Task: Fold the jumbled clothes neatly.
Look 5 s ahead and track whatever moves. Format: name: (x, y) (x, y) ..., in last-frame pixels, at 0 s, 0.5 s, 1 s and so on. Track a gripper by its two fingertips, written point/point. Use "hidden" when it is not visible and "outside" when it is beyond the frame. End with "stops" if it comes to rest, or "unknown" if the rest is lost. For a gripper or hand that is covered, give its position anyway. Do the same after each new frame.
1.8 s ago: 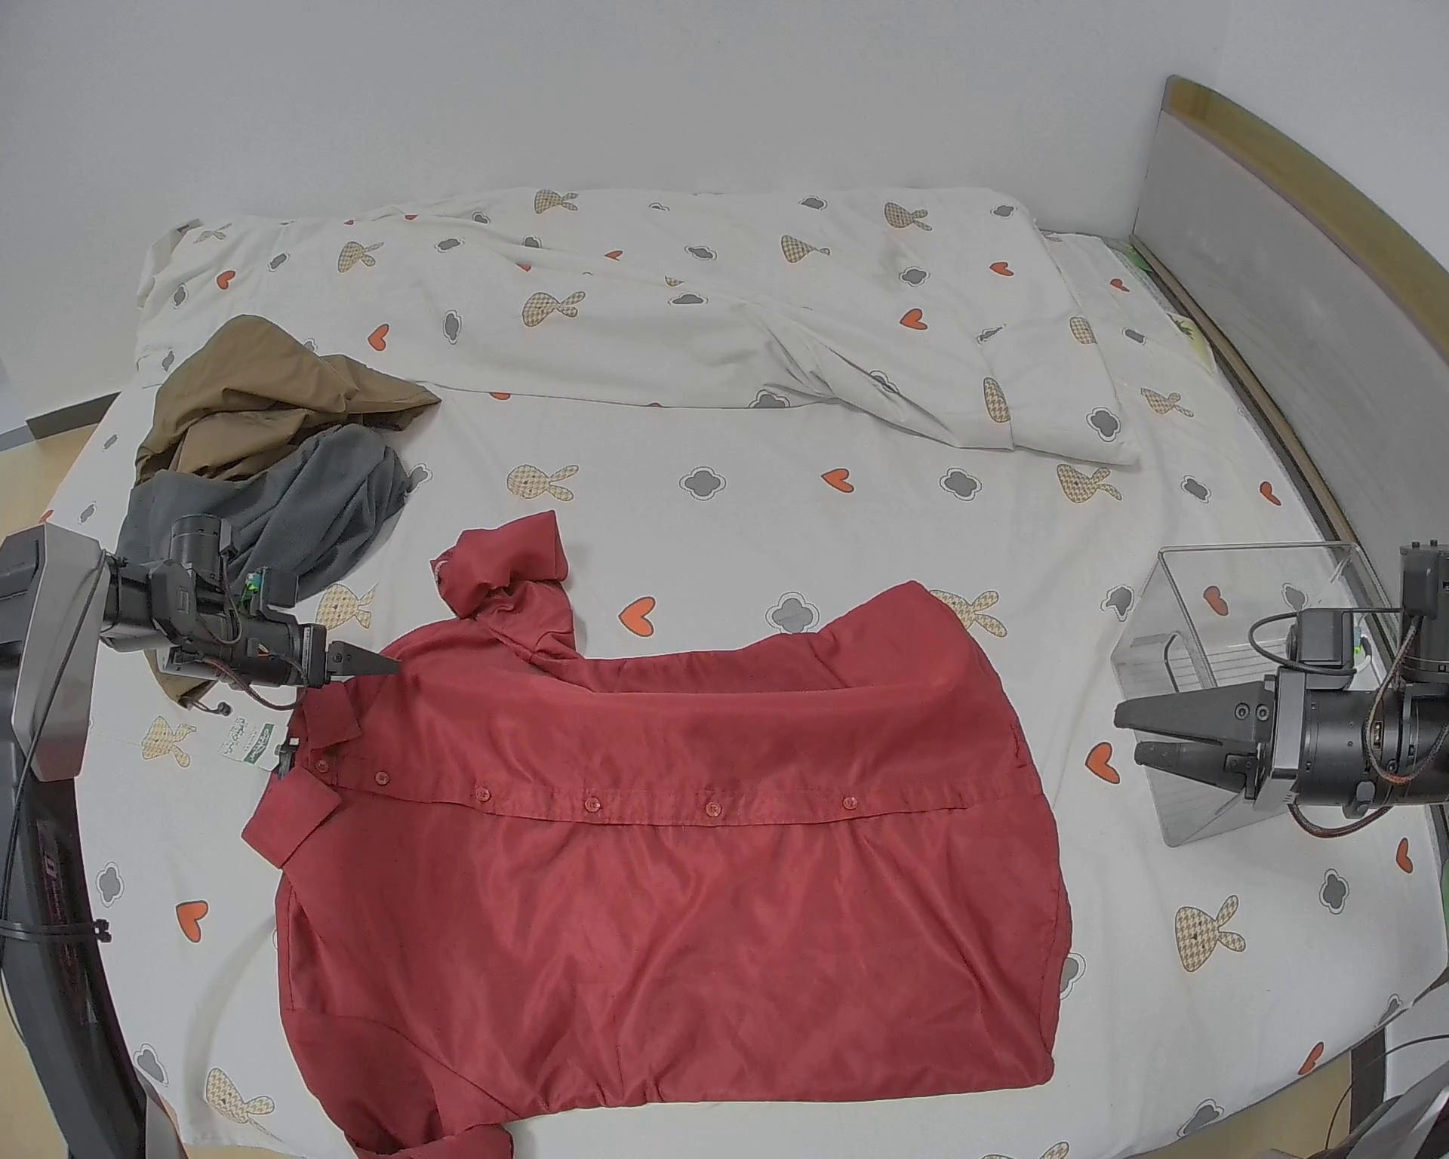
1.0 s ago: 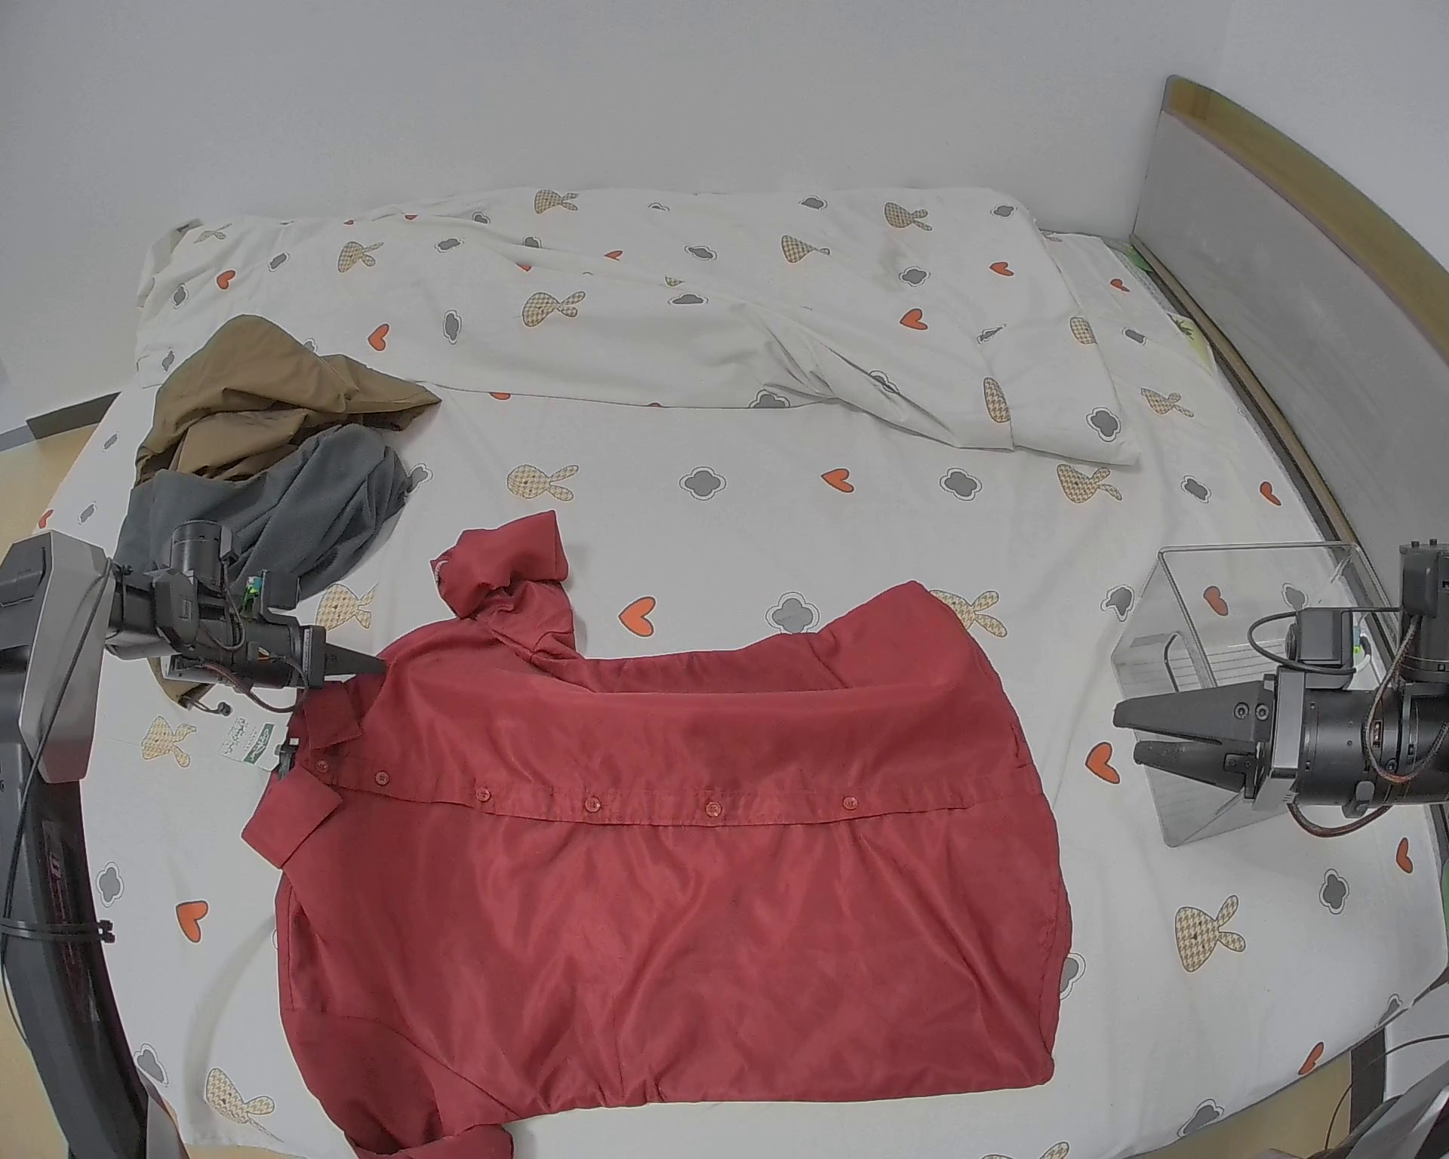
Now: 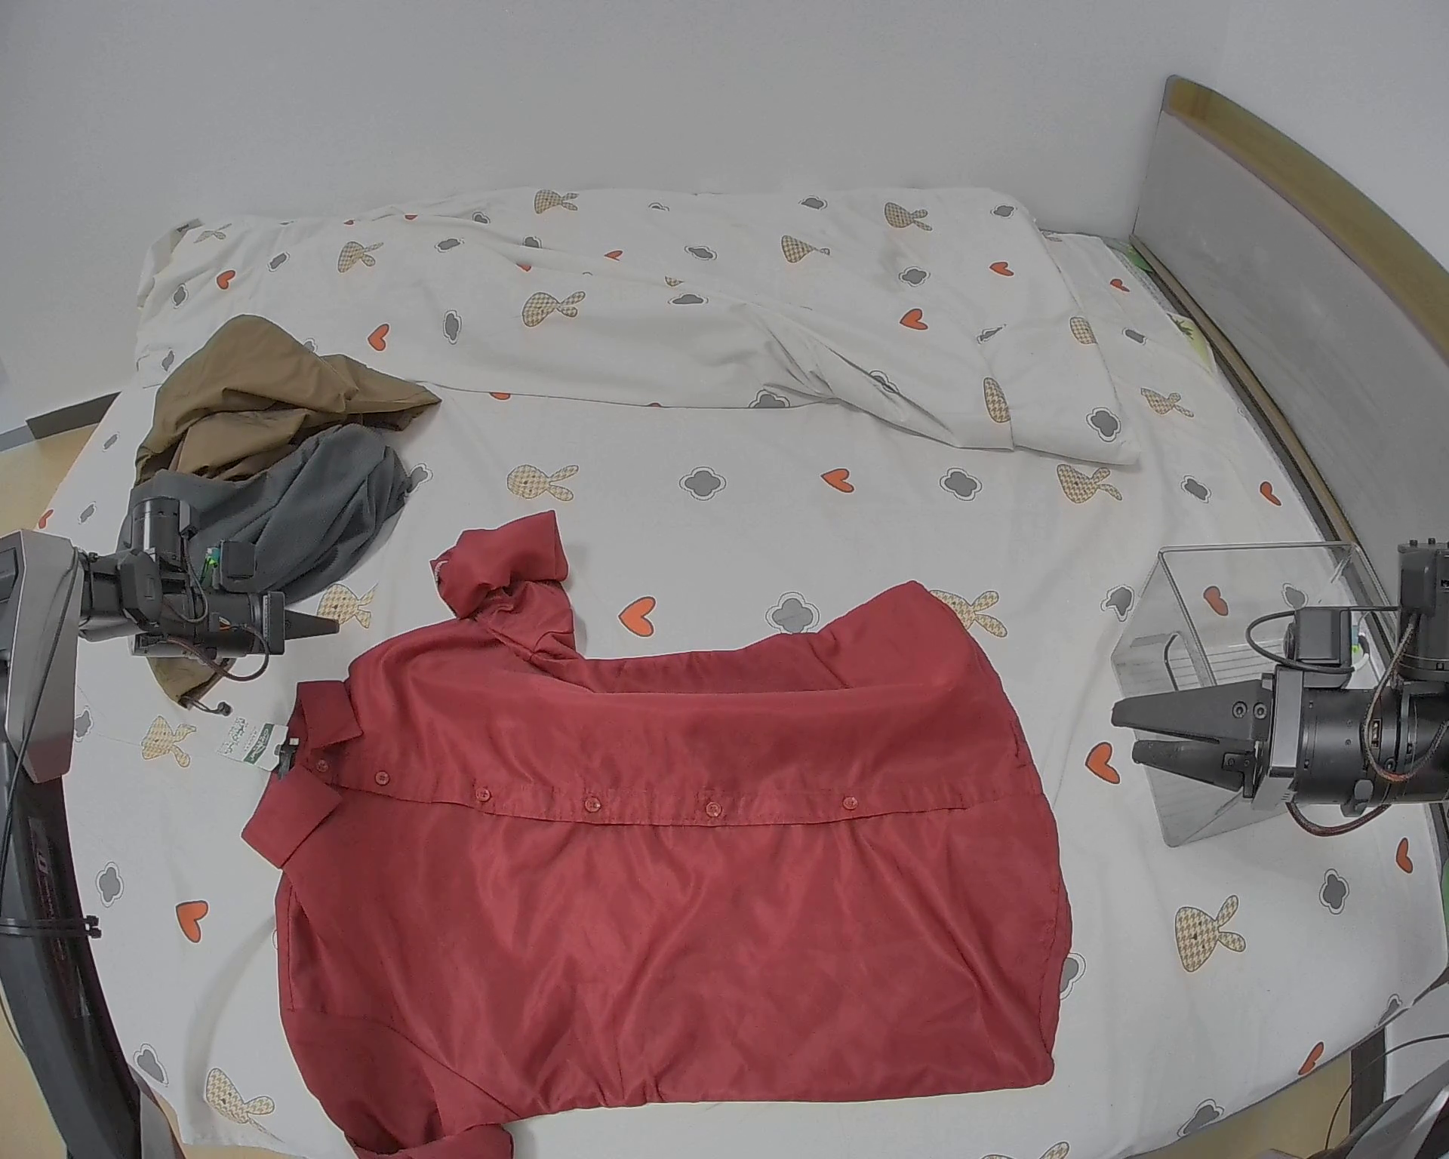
red button-up shirt: (659, 869) (659, 869) (659, 869) (659, 869) (659, 869) (659, 869) (660, 870) (663, 871) (666, 850) stops
robot's left gripper: (339, 622)/(341, 622) (311, 657)/(348, 634) (222, 651)/(263, 581) (152, 691)/(202, 622) (149, 688)/(209, 636) (156, 682)/(217, 638) (167, 690)/(229, 652) (178, 695)/(241, 662) (180, 696)/(243, 664) (186, 700)/(249, 670) (191, 701)/(255, 681)
robot's right gripper: (1121, 707)/(1138, 749) (1077, 611)/(1104, 666) (956, 520)/(1001, 575) (916, 560)/(982, 590) (902, 638)/(970, 657) (897, 629)/(954, 671) (913, 641)/(952, 675) (948, 660)/(952, 663) (974, 522)/(978, 523) (996, 597)/(1000, 597) (974, 593)/(1033, 594)

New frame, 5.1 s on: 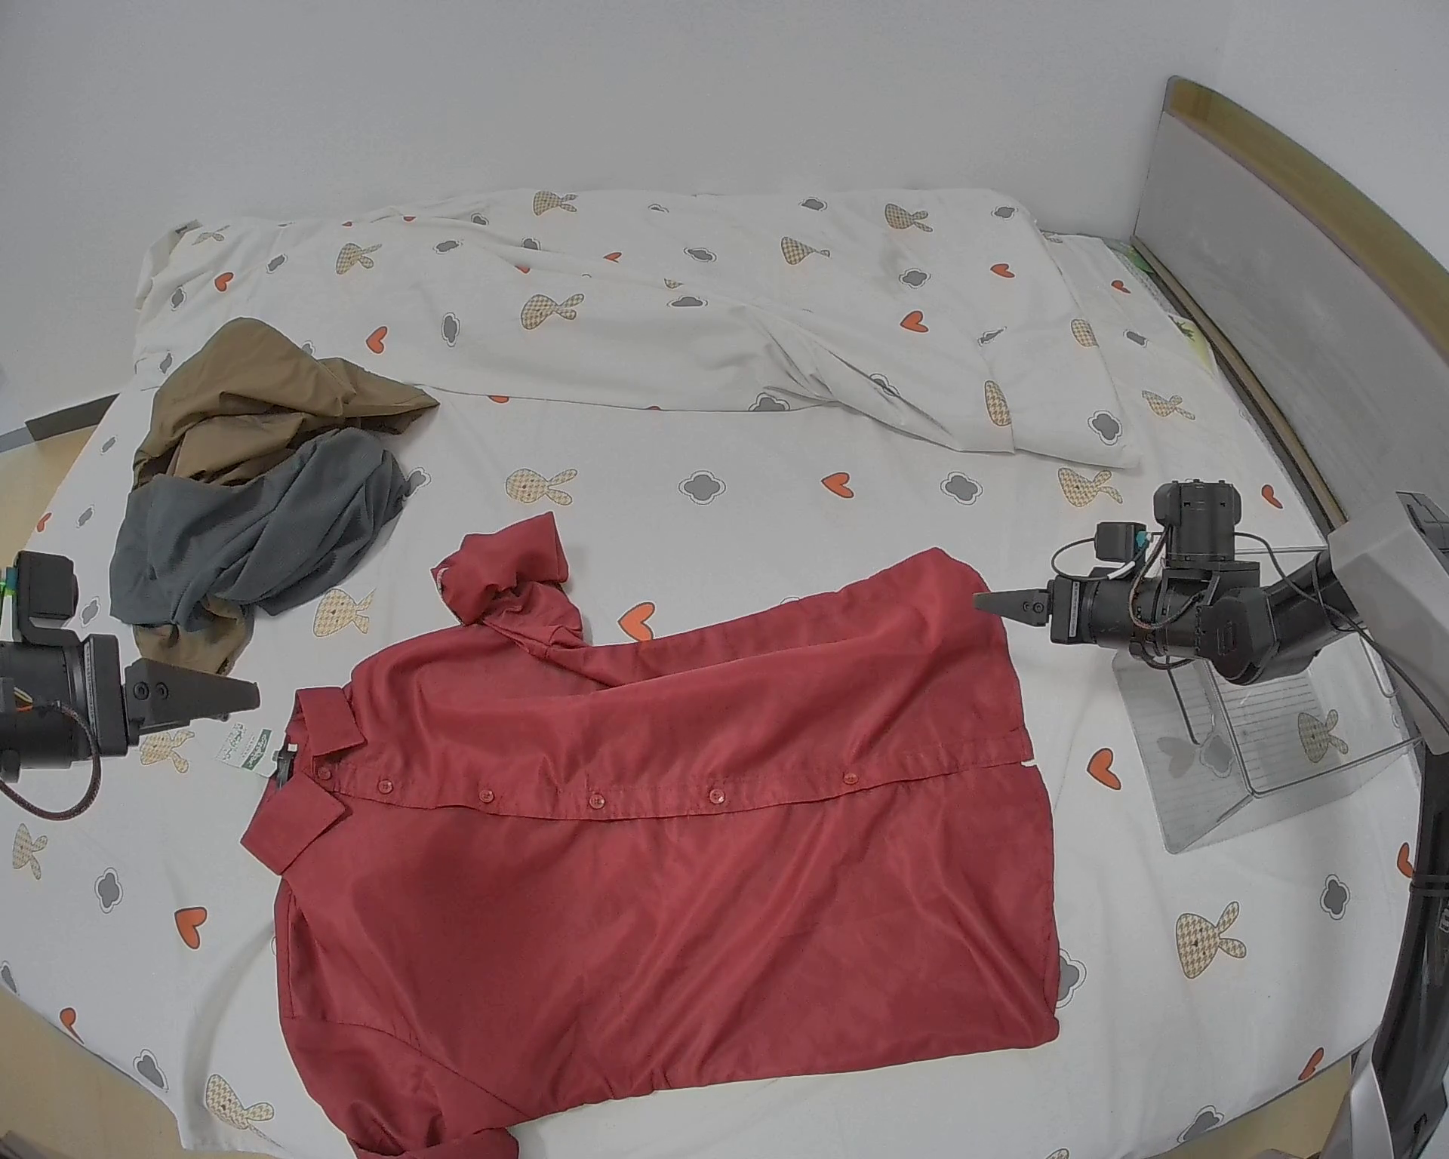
red button-up shirt: (657, 844) (657, 844) (657, 844) (657, 844) (656, 859) (654, 883) stops
robot's left gripper: (193, 706)/(257, 685) (240, 697)/(327, 678) (365, 591)/(464, 592) (409, 570)/(495, 615) (414, 581)/(500, 630) (415, 585)/(500, 635) (432, 556)/(515, 601) (482, 590)/(490, 595) (479, 518)/(484, 520) (501, 623)/(506, 626) (469, 573)/(555, 613)
robot's right gripper: (977, 590)/(1036, 591) (989, 632)/(1047, 629) (1044, 743)/(1106, 709) (1097, 782)/(1154, 730) (1108, 777)/(1164, 723) (1110, 772)/(1165, 719) (1109, 772)/(1164, 719) (1110, 770)/(1165, 717) (1105, 775)/(1160, 722) (1099, 784)/(1154, 729) (1099, 787)/(1155, 730)

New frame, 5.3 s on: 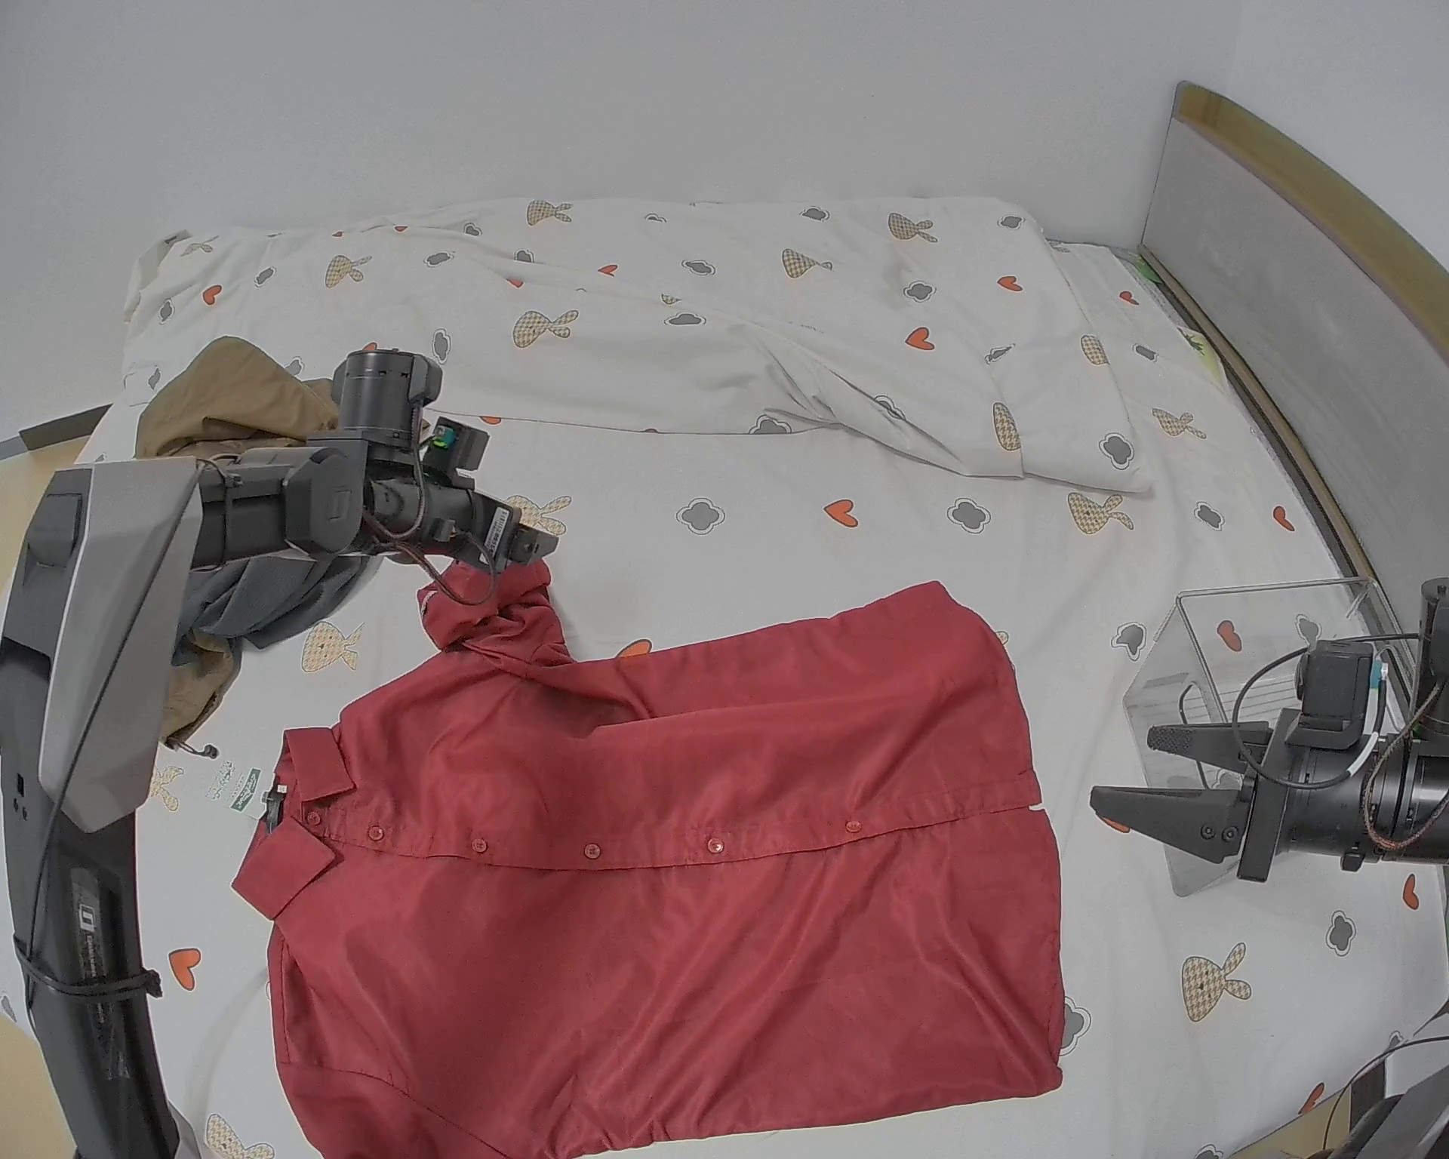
robot's left gripper: (471, 500)/(557, 538) (446, 600)/(489, 617) (359, 602)/(416, 614) (420, 609)/(479, 593) (451, 606)/(508, 588) (550, 548)/(611, 532) (582, 538)/(644, 525) (511, 538)/(568, 522) (504, 585)/(558, 567) (543, 586)/(547, 585) (483, 530)/(485, 529)

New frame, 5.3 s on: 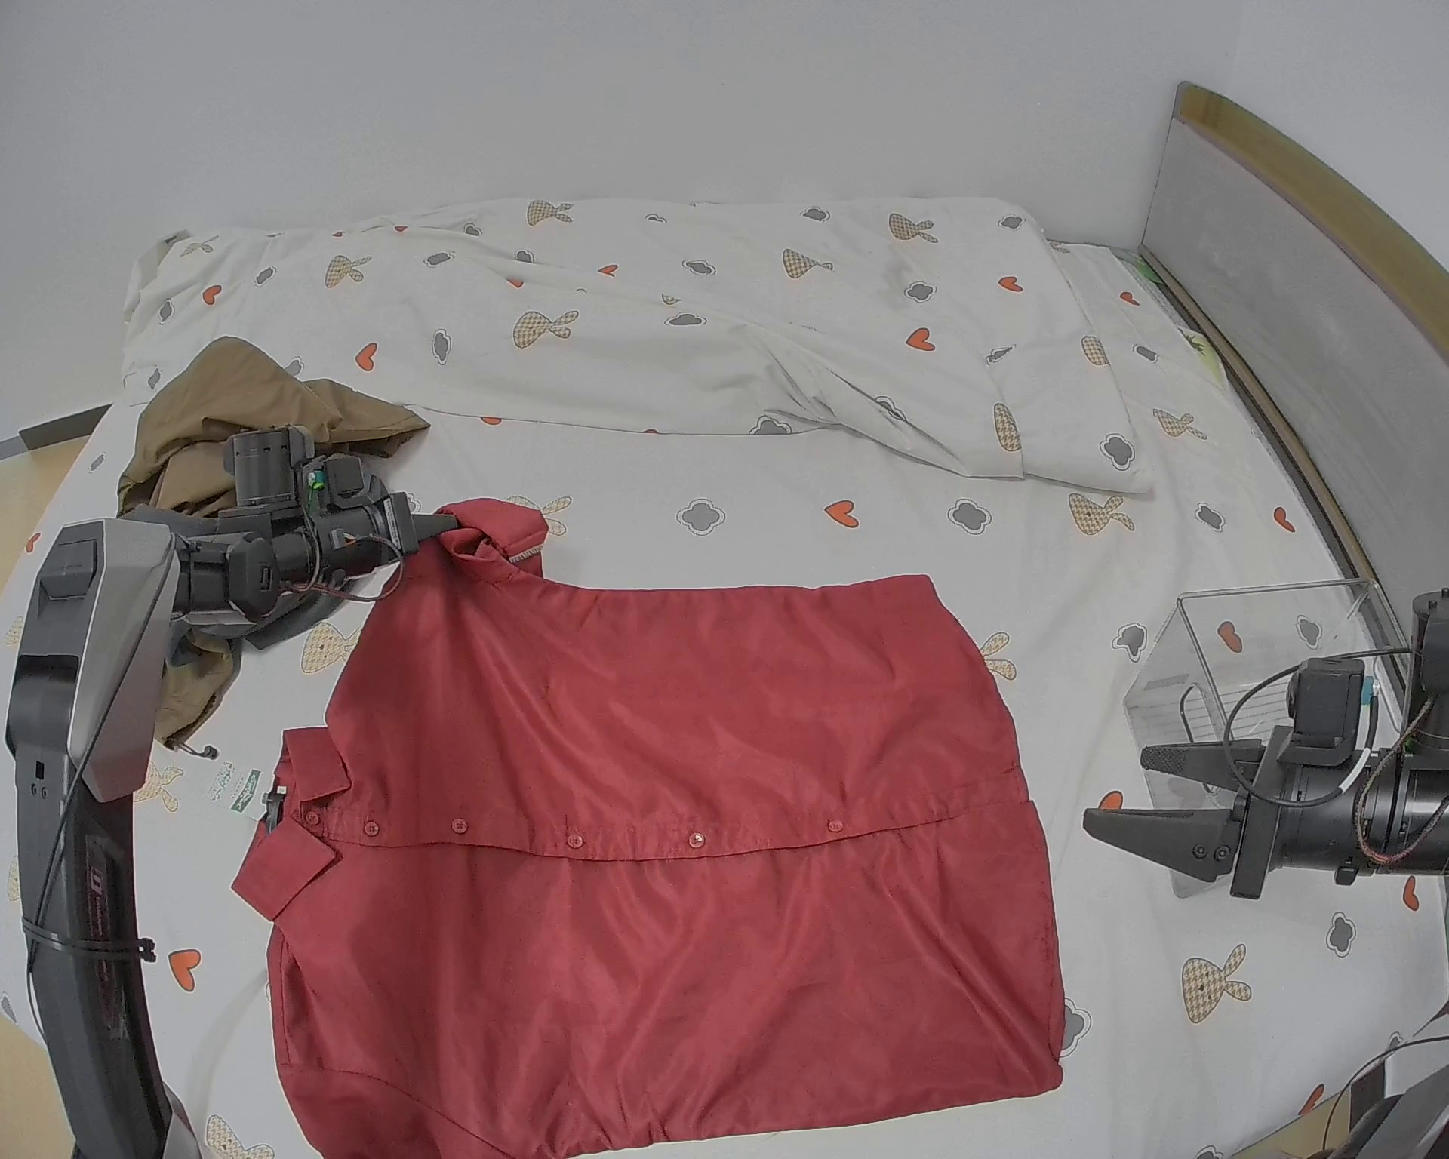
red button-up shirt: (645, 860) (645, 865) (645, 865) (645, 865) (645, 865) (645, 865) (645, 865) (639, 862) (619, 849) (638, 827) (661, 807)
robot's left gripper: (460, 522)/(462, 521) (466, 559)/(468, 558) (416, 558)/(476, 534) (349, 582)/(419, 565) (279, 797)/(379, 856) (298, 1063)/outside (292, 1090)/outside stops
robot's right gripper: (1093, 810)/(1148, 752) (1091, 812)/(1147, 753) (1089, 816)/(1145, 755) (1083, 826)/(1142, 765) (1001, 953)/(1092, 863) (989, 1151)/(1075, 1036) outside/(1046, 1070) outside/(1048, 1068) stops

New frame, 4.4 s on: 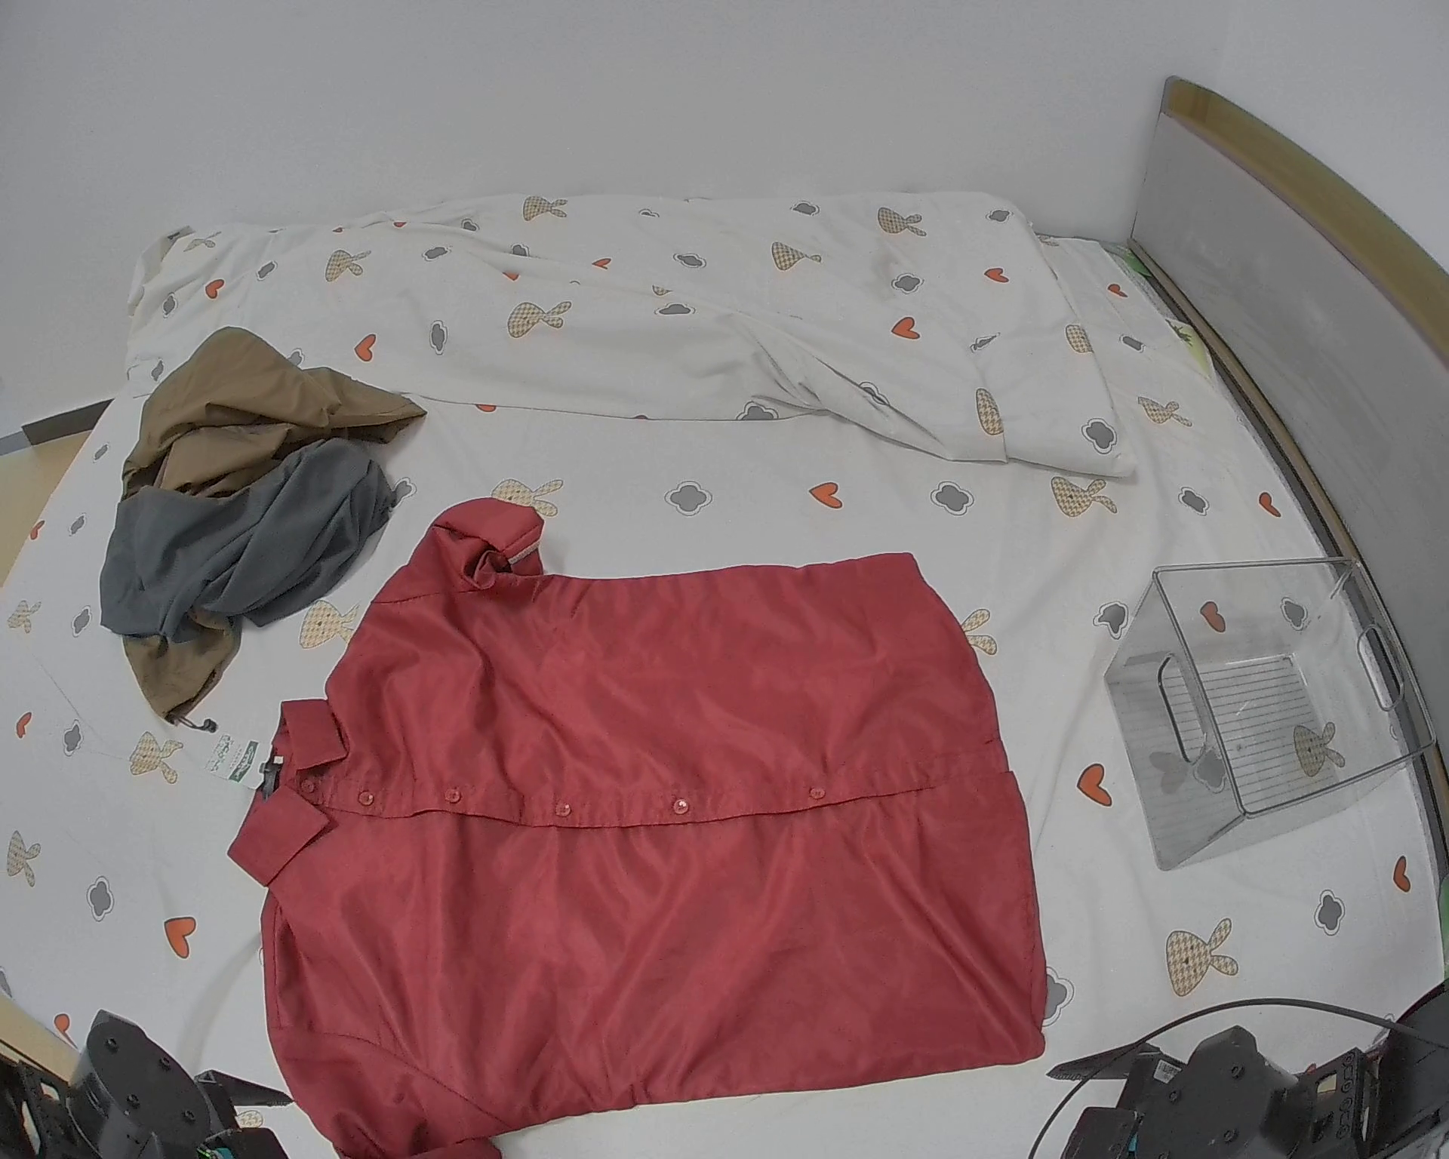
red button-up shirt: (634, 831) (657, 811) (660, 792) (633, 773) (641, 767) (684, 774) stops
robot's left gripper: (296, 1097)/outside (295, 1096)/outside (297, 1094)/outside (308, 1047)/outside (326, 1049)/outside (326, 1035)/outside (415, 1021)/(488, 1148) (427, 1073)/outside (437, 1095)/outside (437, 1112)/outside (420, 1087)/outside

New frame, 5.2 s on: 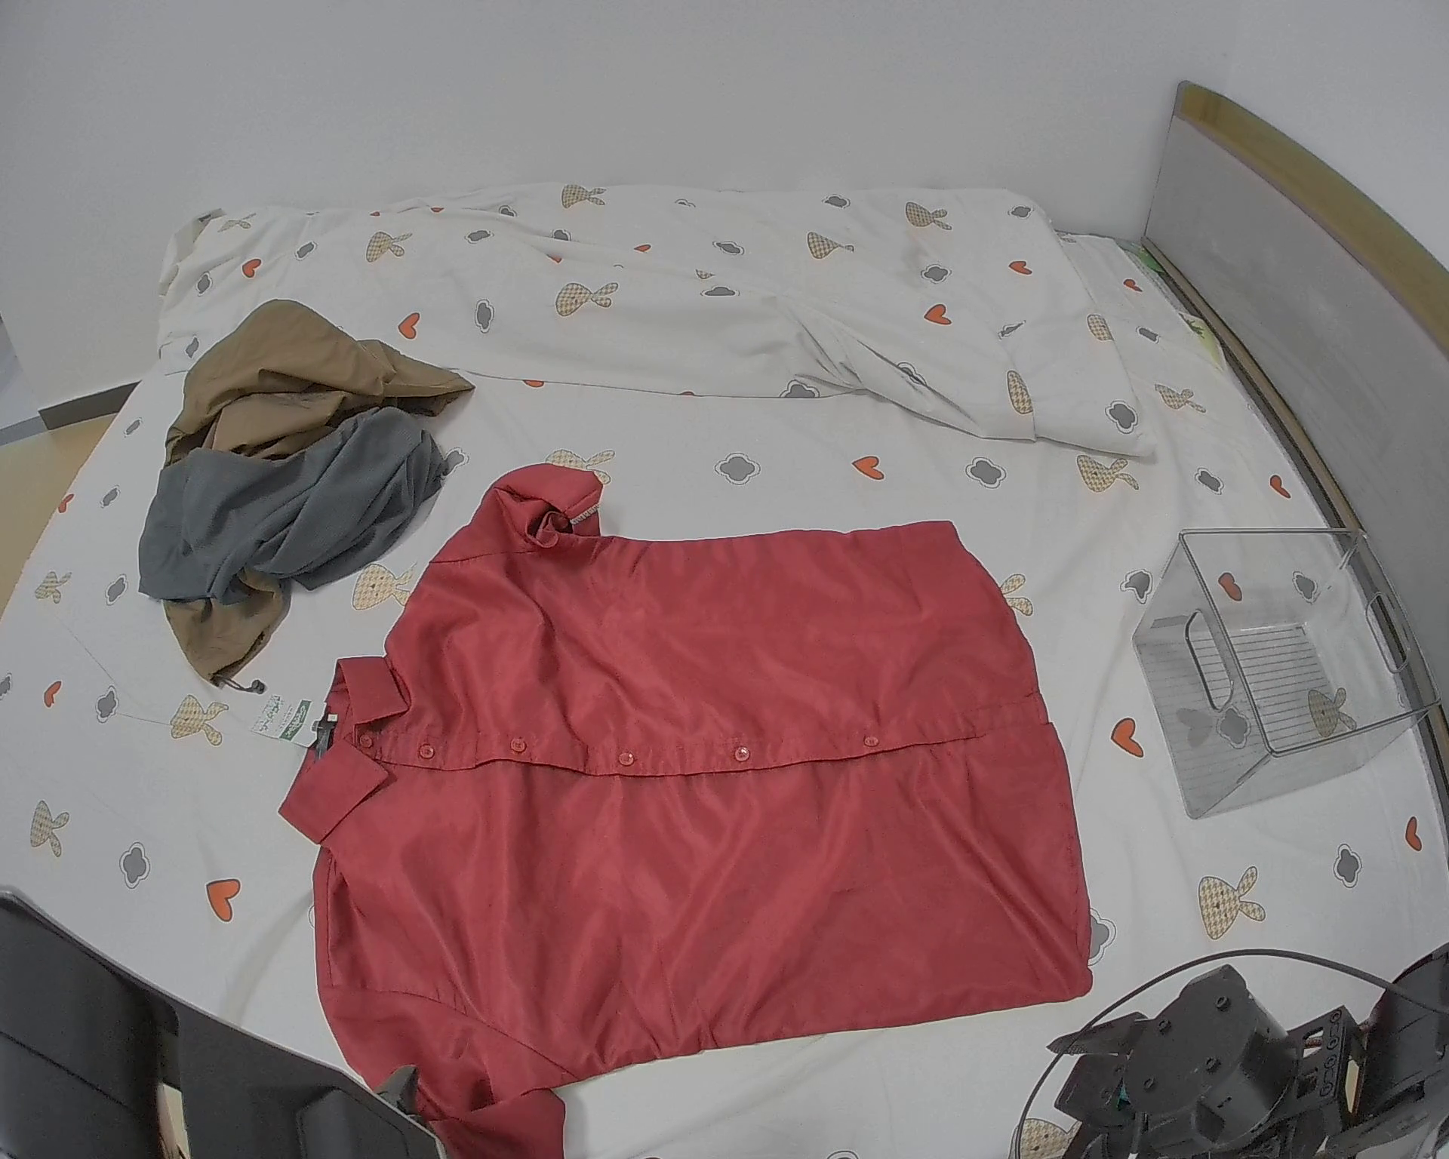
red button-up shirt: (684, 783) (684, 783) (684, 781) (684, 780) (684, 779) (682, 779) (681, 774) (681, 772) (681, 772) (682, 762) (683, 753)
robot's left gripper: (414, 1069)/outside (407, 1046)/(481, 1141) (414, 1000)/(501, 1096) (414, 943)/(505, 1043) (473, 999)/(478, 1004) (451, 988)/(456, 993) (407, 937)/(413, 942) (407, 928)/(413, 933) stops
robot's right gripper: outside/(1053, 1042) outside/(1053, 1042) outside/(1052, 1042) outside/(1055, 1040) outside/(1058, 1038) (973, 1093)/(1060, 980) (937, 1037)/(1023, 937) (963, 1045)/(1043, 950) (985, 1019)/(1066, 930) (1012, 999)/(1047, 959) (1046, 988)/(1051, 982)

